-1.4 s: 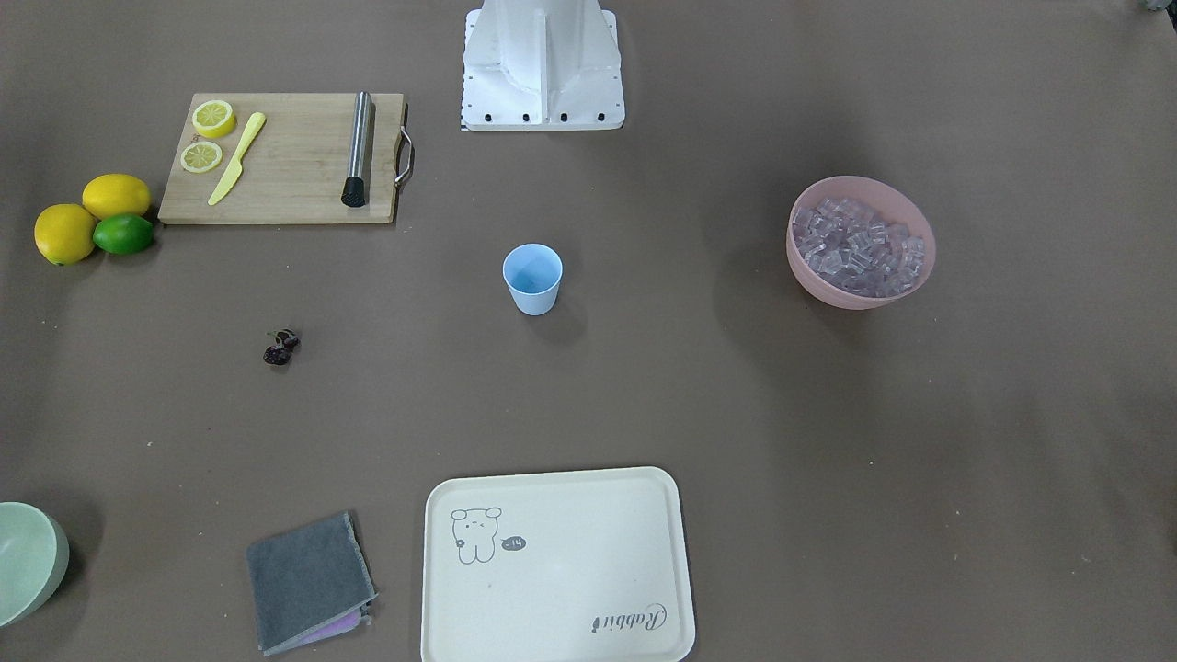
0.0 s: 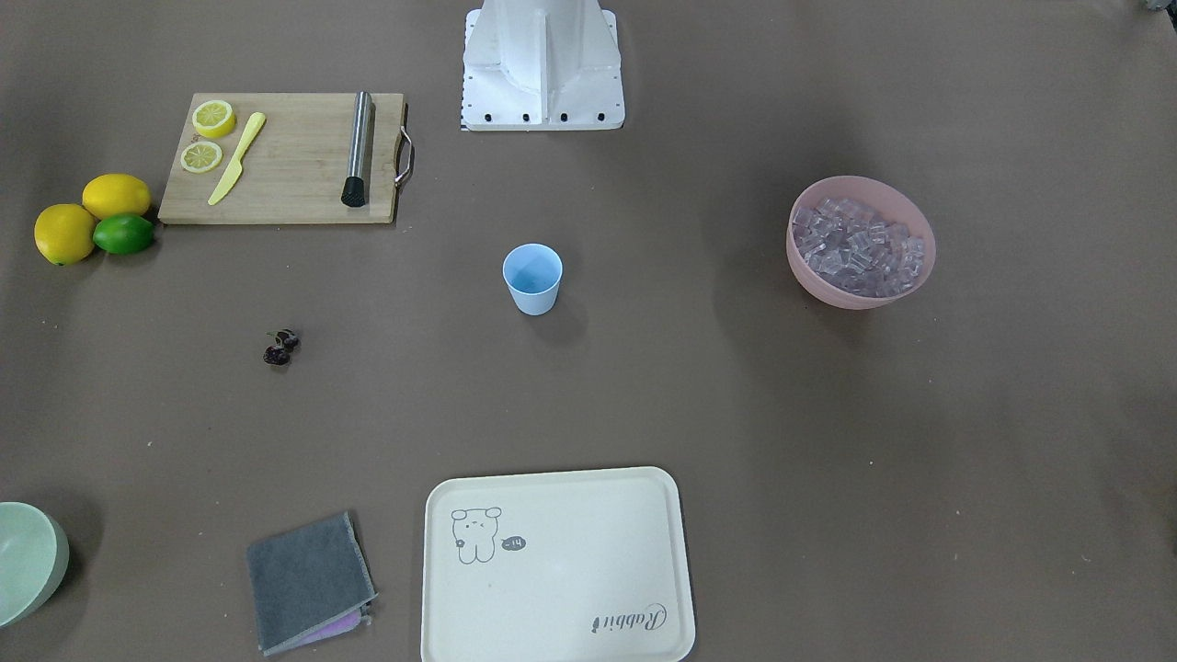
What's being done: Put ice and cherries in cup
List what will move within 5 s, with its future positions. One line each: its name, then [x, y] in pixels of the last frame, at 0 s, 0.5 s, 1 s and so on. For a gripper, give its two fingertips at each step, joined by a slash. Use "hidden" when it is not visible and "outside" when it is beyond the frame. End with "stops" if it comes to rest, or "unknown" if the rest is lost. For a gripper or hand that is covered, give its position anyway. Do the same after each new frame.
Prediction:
robot's left gripper: outside [1172, 212]/[1102, 195] [1042, 224]/[977, 202] [953, 239]/[891, 219] [907, 244]/[850, 224] [890, 241]/[844, 226] [886, 243]/[842, 228] [882, 245]/[845, 233] [884, 248]/[846, 236] [879, 247]/[846, 236] [866, 241]/[851, 236]

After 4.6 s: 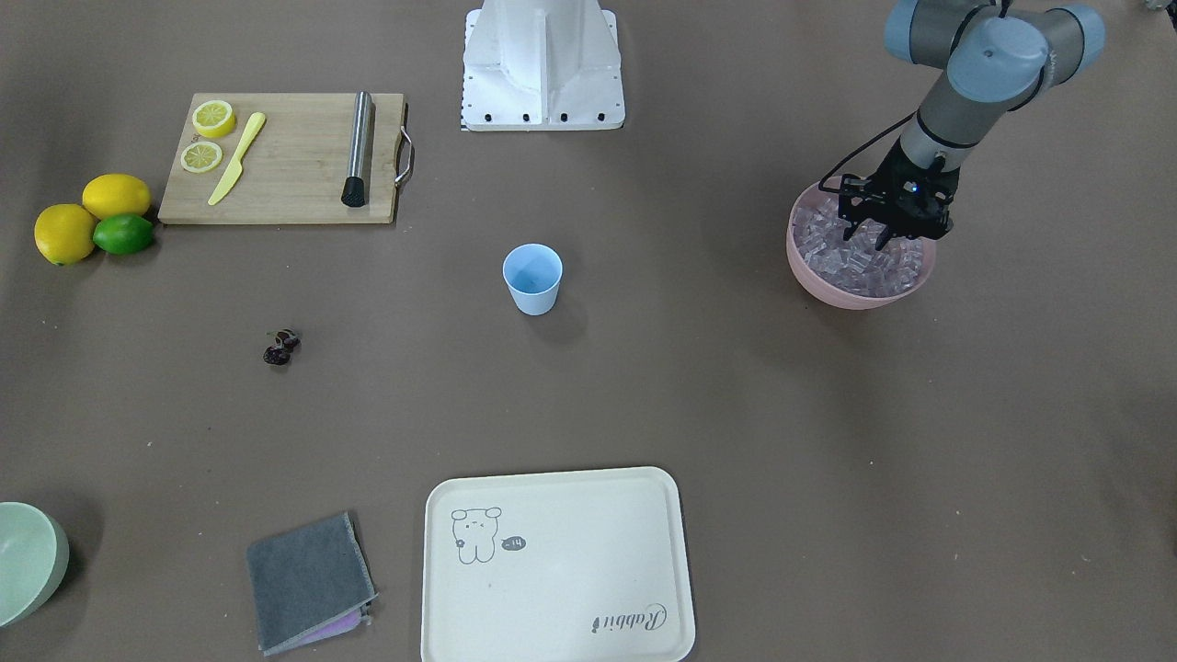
clear ice cube: [863, 241] [857, 230] [824, 221] [729, 222] [621, 239] [536, 260] [533, 291] stops
robot's left gripper: [876, 246]/[846, 236] [865, 237]/[849, 232] [848, 220]/[832, 213] [727, 216]/[710, 210] [585, 234]/[567, 230] [542, 252]/[525, 249] [557, 256]/[506, 246] [656, 255]/[602, 242] [812, 238]/[756, 219] [876, 233]/[818, 213] [861, 239]/[805, 218]

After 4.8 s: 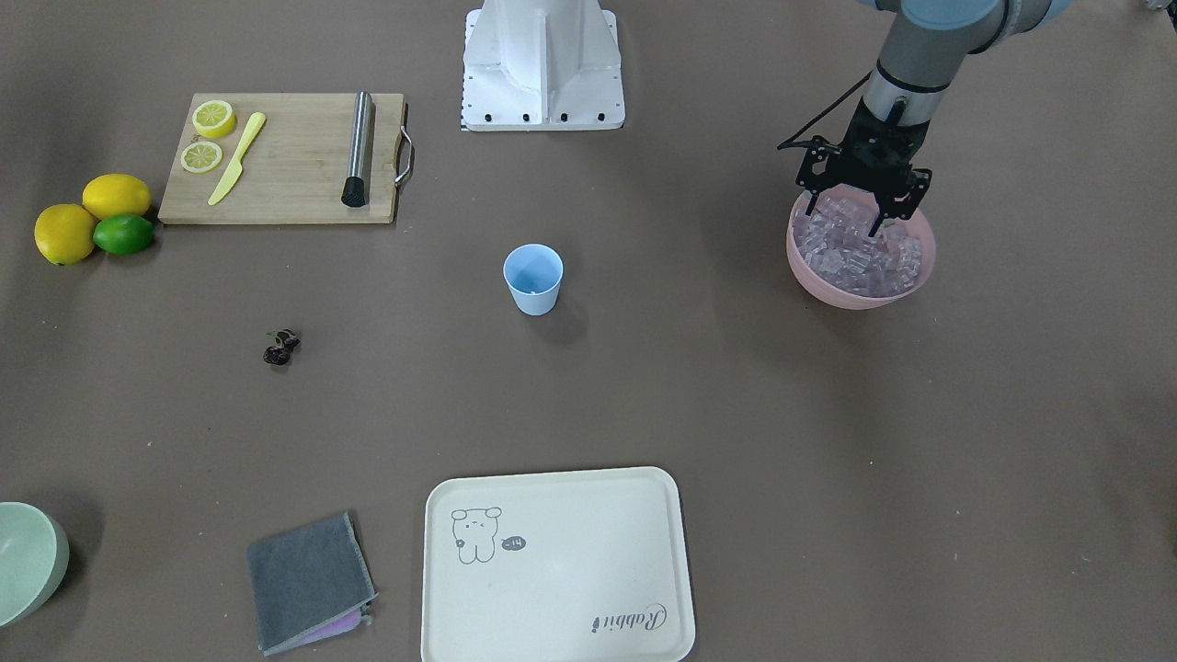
clear ice cube: [831, 263] [831, 263] [831, 263] [831, 263] [831, 264] [830, 267] [808, 261] [776, 249] [744, 237] [680, 248] [611, 263]
robot's left gripper: [870, 234]/[813, 214] [858, 243]/[804, 220] [860, 259]/[810, 233] [856, 274]/[807, 247] [853, 280]/[805, 254] [851, 279]/[812, 258] [845, 271]/[825, 260] [854, 250]/[833, 239] [774, 242]/[751, 231] [629, 237]/[605, 229] [557, 262]/[533, 256]

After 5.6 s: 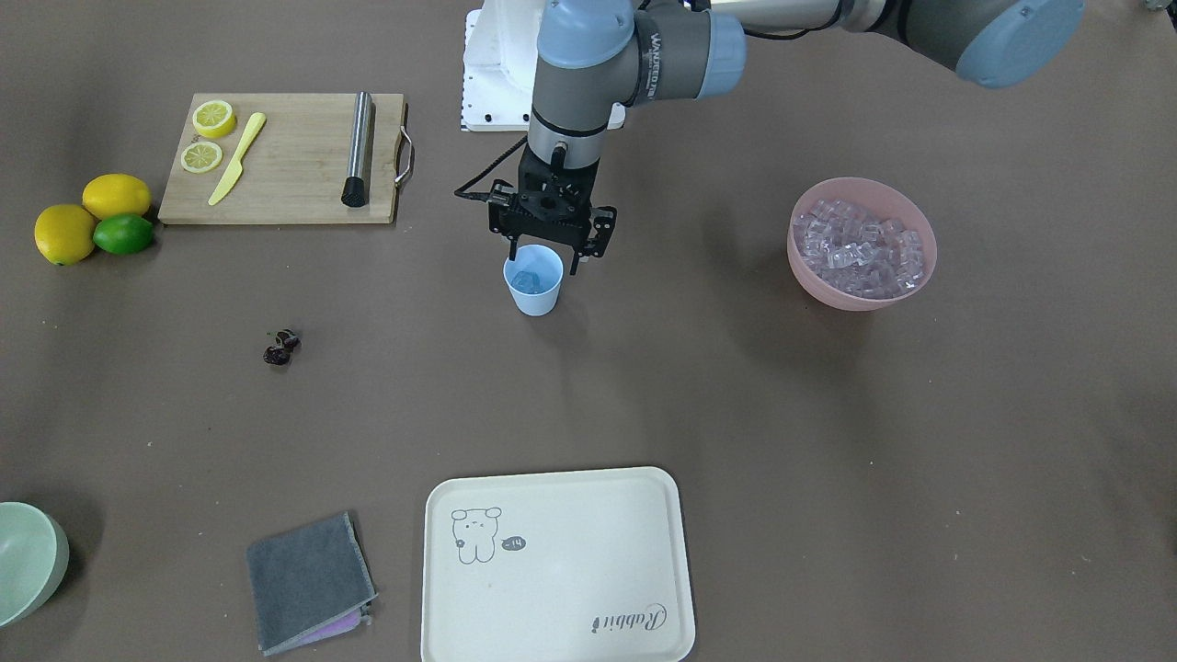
clear ice cube: [842, 256] [842, 256] [842, 256] [842, 256] [842, 256] [842, 256] [839, 258] [825, 248] [811, 238] [745, 239] [640, 248]
robot's left gripper: [574, 272]/[520, 258] [733, 261]/[676, 241] [868, 254]/[813, 228] [879, 268]/[829, 243] [870, 275]/[827, 253] [862, 272]/[821, 252] [858, 269]/[821, 252] [852, 264]/[834, 256] [841, 247]/[823, 238] [737, 241]/[717, 231] [599, 243]/[578, 236]
robot's right gripper: outside outside outside outside outside outside outside outside outside outside [83, 207]/[1, 234]

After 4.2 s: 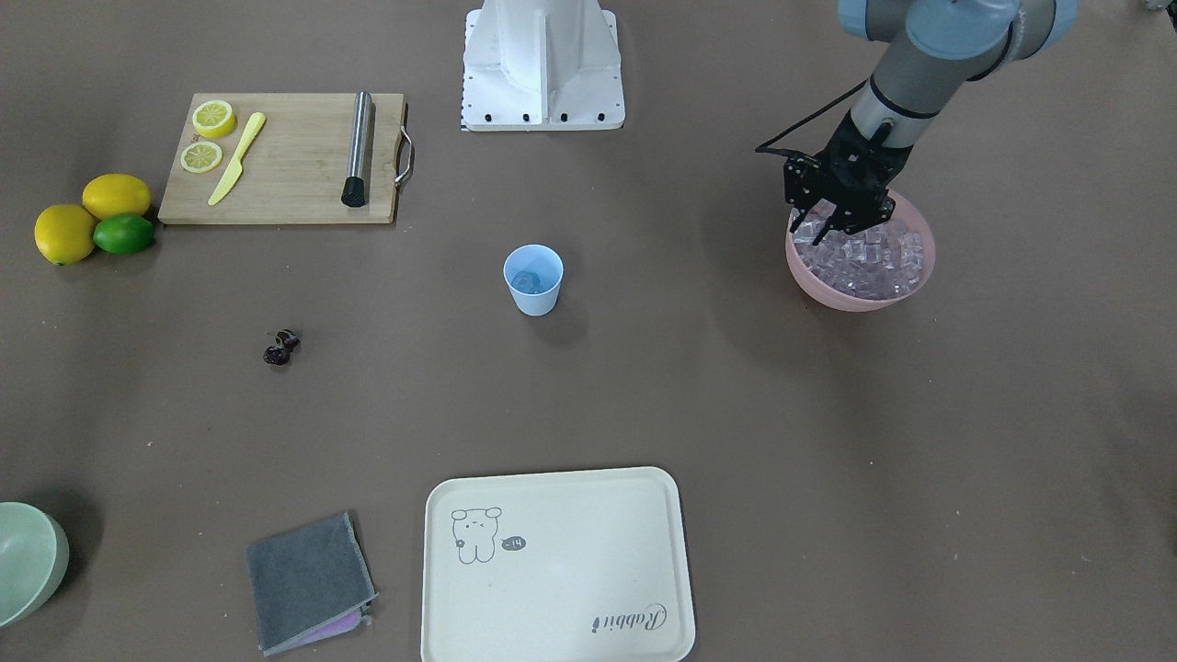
clear ice cube: [806, 234] [701, 243] [596, 252] [540, 262] [540, 272] [539, 283] stops
robot's left gripper: [814, 241]/[796, 231] [670, 235]/[649, 227] [569, 253]/[548, 247] [546, 270]/[525, 265] [569, 268]/[512, 254] [597, 261]/[536, 245] [609, 260]/[548, 244] stops
robot's right gripper: outside [13, 184]/outside [144, 227]/[65, 252] [219, 258]/[144, 283] [252, 294]/[189, 317] [267, 313]/[234, 325] [280, 321]/[246, 334] [284, 334]/[253, 346] [276, 337]/[263, 342] [281, 334]/[258, 341] [285, 330]/[256, 339]

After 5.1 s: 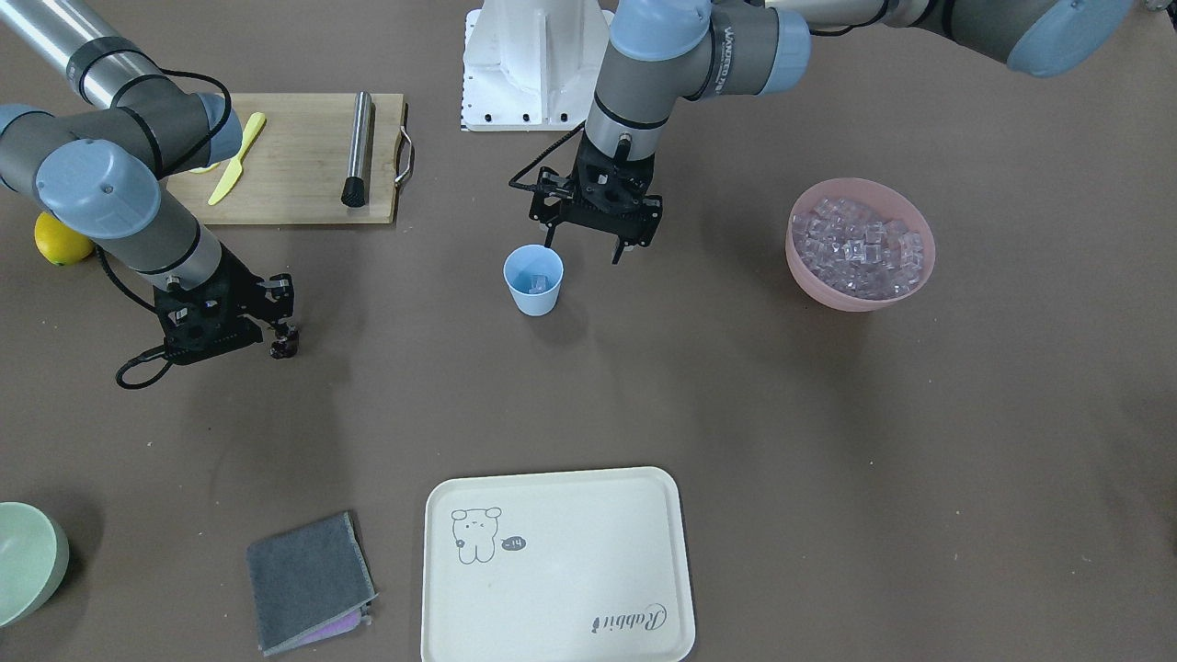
dark cherries: [285, 342] [310, 328] [338, 314] [448, 286] [485, 276] [515, 268] [532, 266] [529, 274] [525, 282] stops
robot's left gripper: [612, 261]/[551, 246] [612, 262]/[551, 248] [651, 262]/[588, 245] [808, 289]/[744, 265] [873, 305]/[809, 279] [882, 306]/[818, 278] [883, 305]/[819, 278] [909, 301]/[842, 276] [1044, 292]/[964, 272] [1167, 252]/[1087, 236] outside/[1131, 216]
robot's right gripper: [284, 330]/[260, 338] [284, 325]/[282, 325] [330, 305]/[329, 306] [445, 276]/[443, 276] [513, 251]/[511, 251] [533, 247]/[531, 247] [538, 260]/[525, 263] [508, 261]/[440, 273] [257, 289]/[175, 312] outside outside

